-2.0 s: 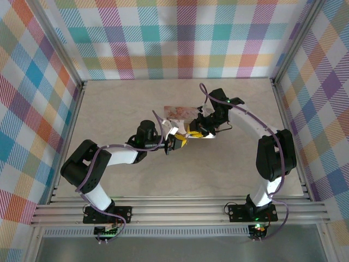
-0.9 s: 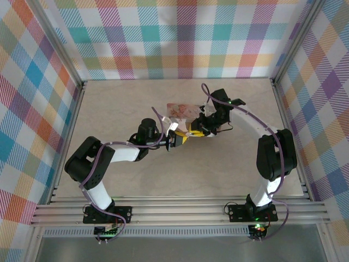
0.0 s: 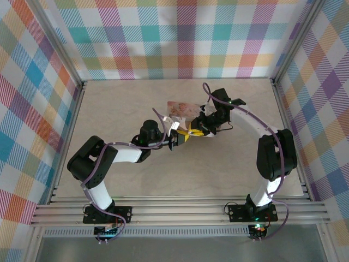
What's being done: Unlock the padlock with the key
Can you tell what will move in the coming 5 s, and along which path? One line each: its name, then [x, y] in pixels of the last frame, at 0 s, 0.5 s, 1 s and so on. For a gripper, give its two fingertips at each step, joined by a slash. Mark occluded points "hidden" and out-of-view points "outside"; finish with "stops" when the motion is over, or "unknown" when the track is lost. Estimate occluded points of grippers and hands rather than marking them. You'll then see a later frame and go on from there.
small blue padlock: [190, 133] [190, 134] [186, 144] [186, 144] [186, 144] [185, 143] [184, 143] [183, 143] [183, 143] [181, 140] [181, 140]
small metal key: [189, 137] hidden hidden [185, 148] [185, 148] [185, 148] [183, 147] [183, 147] hidden [178, 145] [180, 146]
robot's left gripper: [188, 135]/[188, 135] [189, 137]/[189, 137] [185, 147]/[185, 147] [184, 149]/[184, 149] [184, 149]/[184, 149] [184, 149]/[184, 149] [182, 148]/[182, 148] [182, 148]/[182, 148] [180, 144]/[185, 146] [170, 146]/[174, 147] [173, 149]/[177, 149]
robot's right gripper: [189, 131]/[192, 133] [190, 133]/[192, 134] [185, 141]/[189, 143] [184, 141]/[192, 146] [183, 139]/[190, 144] [183, 140]/[187, 142] [185, 141]/[185, 141] stops

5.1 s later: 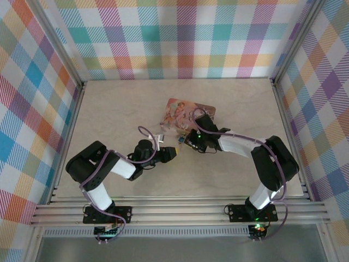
robot's left gripper: [173, 149]/[177, 149] [169, 148]/[174, 149] [164, 147]/[168, 148] [163, 150]/[167, 151] [161, 151]/[166, 152] [161, 153]/[165, 153] [158, 153]/[162, 153] [163, 149]/[168, 150] [172, 146]/[174, 146] [175, 146]/[177, 146] [176, 144]/[179, 144]
robot's right gripper: [186, 143]/[187, 144] [180, 146]/[190, 149] [175, 138]/[185, 141] [177, 137]/[186, 140] [178, 138]/[185, 141] [179, 138]/[185, 140] [180, 138]/[184, 139] [178, 138]/[182, 140] [179, 142]/[182, 144] [178, 139]/[181, 142] [178, 139]/[181, 141]

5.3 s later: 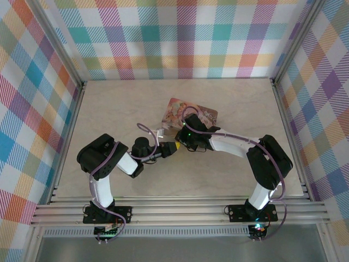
small blue padlock: hidden hidden hidden hidden hidden hidden [182, 148] [182, 148] [181, 147] [180, 147] [176, 144]
robot's right gripper: [178, 139]/[181, 141] [178, 138]/[181, 140] [178, 137]/[181, 140] [179, 137]/[182, 140] [178, 138]/[181, 141] [178, 139]/[181, 141] [178, 141]/[183, 145] [177, 142]/[184, 149] [175, 139]/[183, 145] [172, 138]/[180, 144] [175, 141]/[177, 142]

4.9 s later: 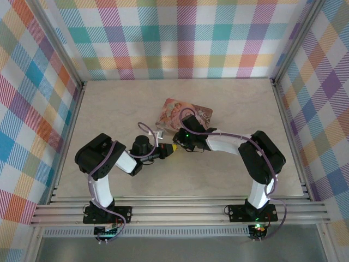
small blue padlock: [177, 144] [175, 144] [173, 144] [172, 144] [171, 144] [171, 143] [172, 143] [173, 142] [174, 142] [180, 145] [185, 149]
robot's left gripper: [175, 146]/[175, 146] [175, 146]/[175, 146] [172, 149]/[172, 150] [151, 141]/[158, 142] [166, 151]/[170, 152] [167, 149]/[171, 150] [170, 146]/[171, 146] [171, 144]/[173, 145] [173, 145]/[173, 145] [173, 148]/[173, 148] [171, 148]/[171, 148]
robot's right gripper: [175, 141]/[177, 142] [175, 141]/[176, 142] [173, 143]/[174, 144] [172, 141]/[174, 143] [171, 141]/[173, 142] [171, 141]/[173, 142] [172, 141]/[173, 142] [172, 140]/[174, 141] [173, 140]/[175, 141] [172, 141]/[179, 147] [175, 144]/[183, 151]

